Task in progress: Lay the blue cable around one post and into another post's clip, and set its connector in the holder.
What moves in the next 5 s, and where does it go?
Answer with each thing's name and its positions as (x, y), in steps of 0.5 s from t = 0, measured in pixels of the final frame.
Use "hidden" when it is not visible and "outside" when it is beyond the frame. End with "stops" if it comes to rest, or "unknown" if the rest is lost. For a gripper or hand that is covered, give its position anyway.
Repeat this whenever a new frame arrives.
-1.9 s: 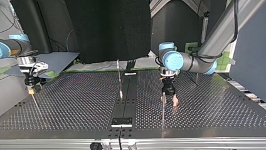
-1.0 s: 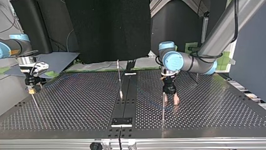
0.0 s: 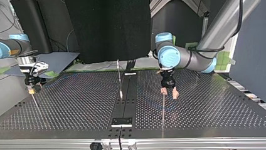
robot's left gripper: (169, 91) (171, 89) (173, 87) (171, 82) (168, 81) (158, 79) (153, 80) (151, 79) (148, 79) (153, 80) (162, 81)

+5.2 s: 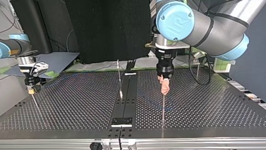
robot's left gripper: (164, 81) (165, 81) (169, 81) (169, 81) (169, 81) (168, 78) (165, 74) (155, 67) (156, 59) (157, 53) (157, 46)

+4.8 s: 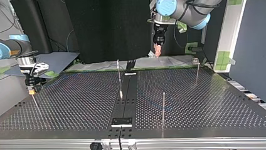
robot's left gripper: (157, 48) (158, 41) (161, 33) (162, 33) (160, 35) (158, 39) stops

